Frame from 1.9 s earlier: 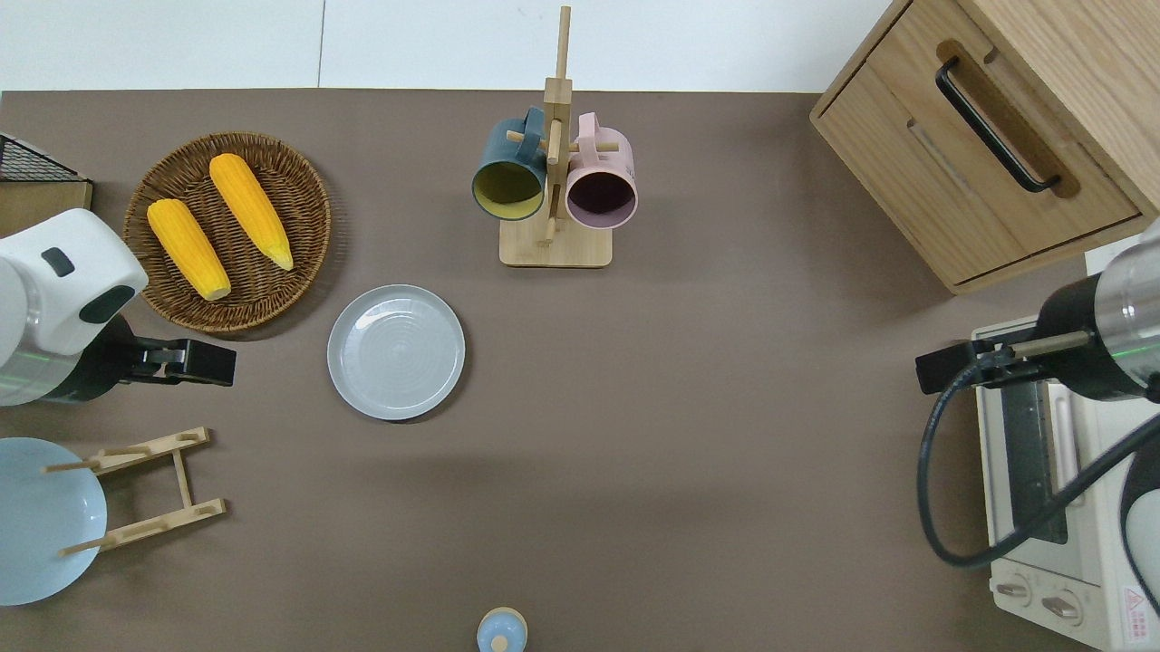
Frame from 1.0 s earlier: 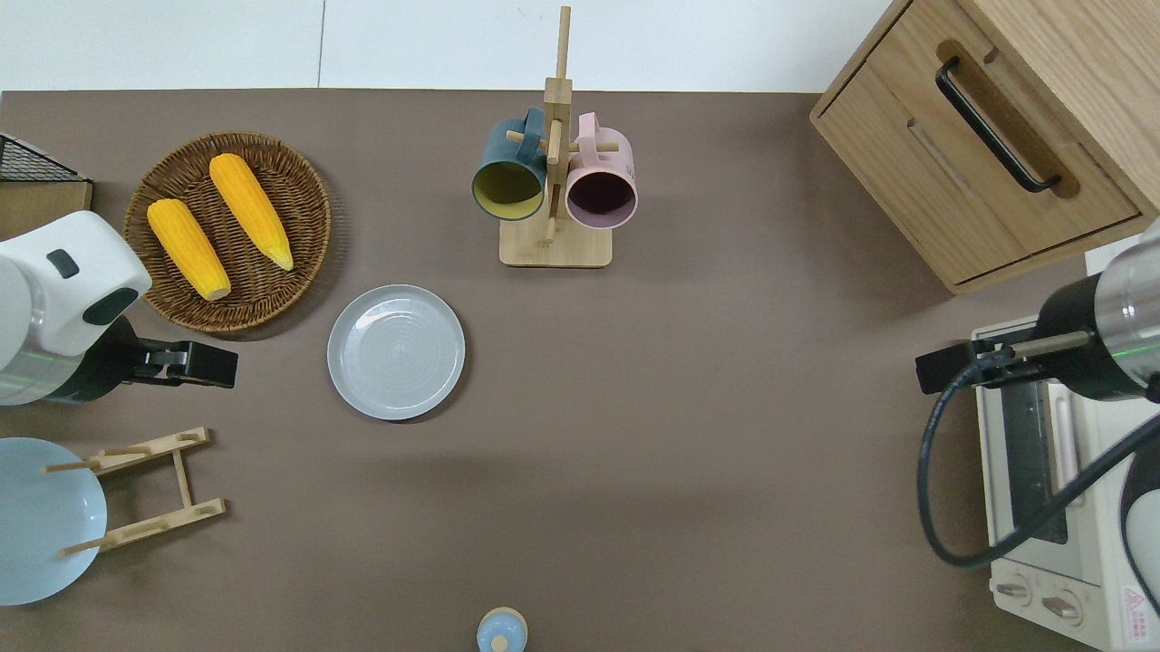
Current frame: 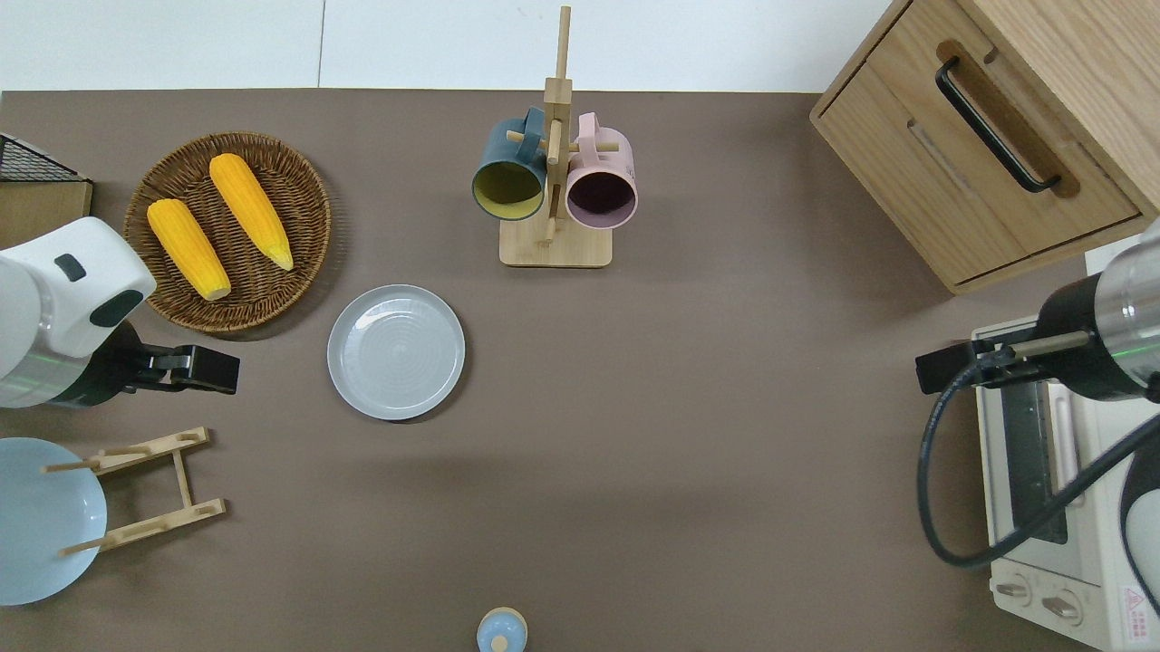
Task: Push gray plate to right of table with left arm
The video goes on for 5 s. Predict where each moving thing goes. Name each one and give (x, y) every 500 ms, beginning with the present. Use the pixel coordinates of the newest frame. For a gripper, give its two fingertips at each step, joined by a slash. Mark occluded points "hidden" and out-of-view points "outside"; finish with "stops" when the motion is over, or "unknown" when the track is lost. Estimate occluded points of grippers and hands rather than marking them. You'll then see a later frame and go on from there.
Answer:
robot's left gripper: (232, 385)/(139, 385) (245, 385)/(155, 403) (242, 379)/(159, 411) (276, 379)/(203, 413) (308, 381)/(243, 419) (325, 385)/(265, 425) (359, 382)/(305, 421) (372, 380)/(320, 418) (373, 382)/(325, 418) (360, 395)/(346, 406) (355, 396)/(352, 398)

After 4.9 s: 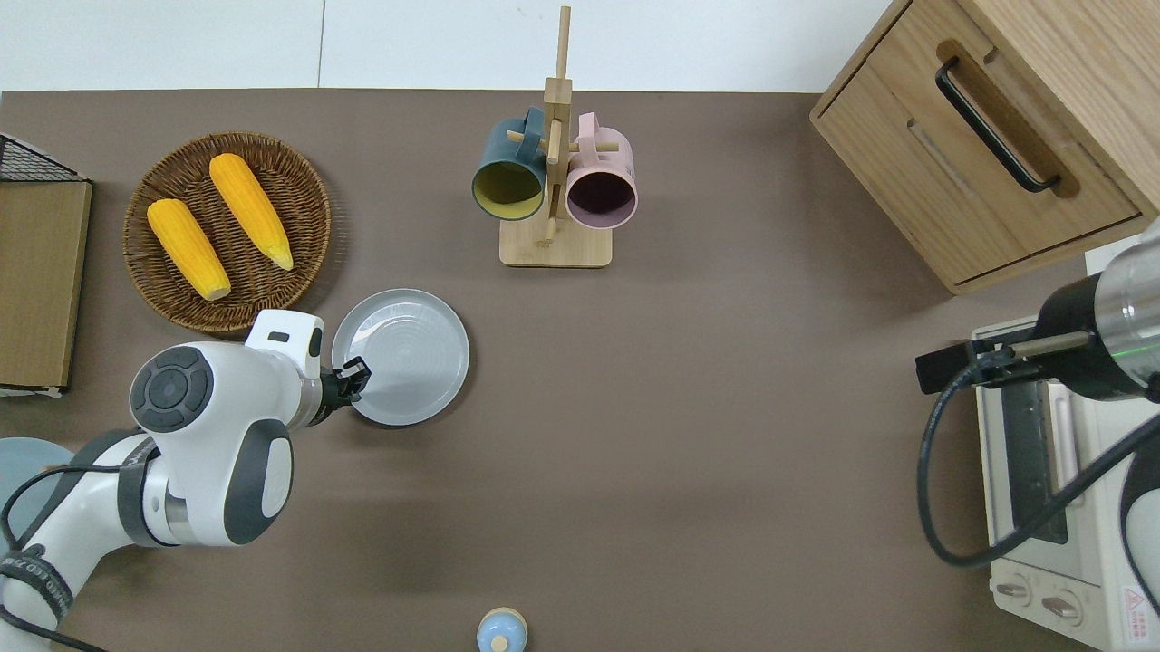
gray plate: (401, 357) (414, 358) (455, 368) (498, 377) (538, 386) (576, 389) (620, 388) (660, 392) (700, 396) (732, 399) (747, 400)
robot's left gripper: (354, 396)/(352, 399) (367, 397)/(366, 398) (418, 408)/(416, 409) (458, 421)/(457, 423) (492, 428)/(491, 429) (532, 433)/(530, 434) (575, 431)/(574, 432) (626, 427)/(624, 428) (665, 440)/(663, 441) (695, 442)/(693, 443) (723, 443)/(721, 444)

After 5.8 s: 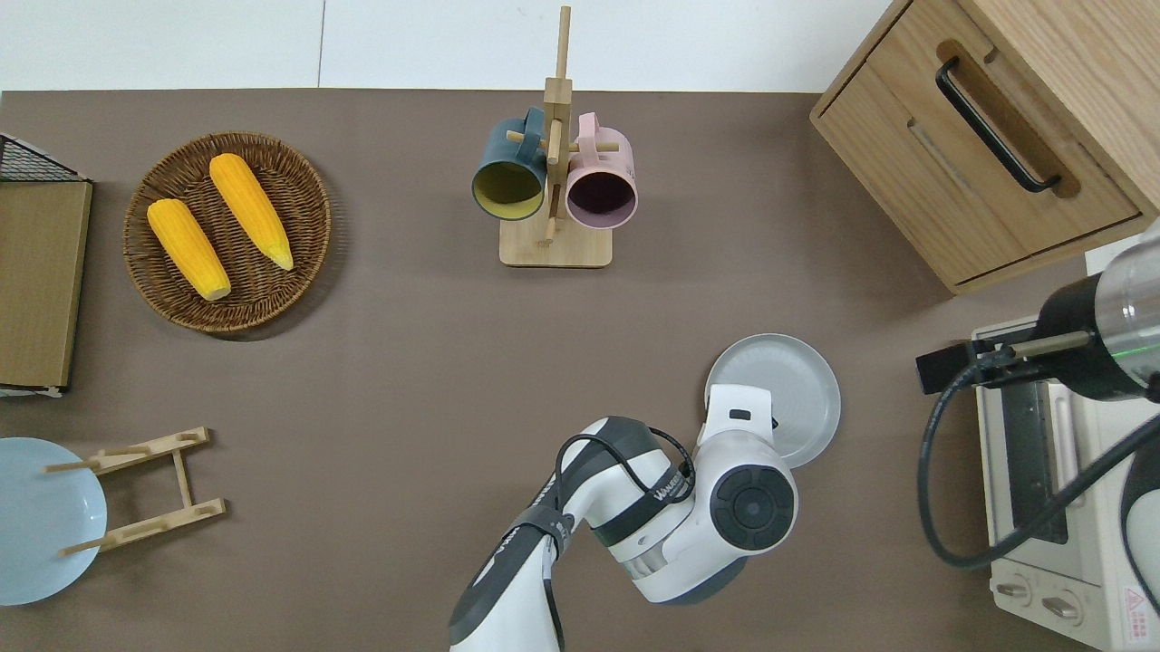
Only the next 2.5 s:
robot's left gripper: (734, 427)/(703, 452) (729, 405)/(679, 446) (646, 370)/(583, 405) (526, 341)/(447, 365) (336, 327)/(245, 338) (253, 365)/(162, 368)

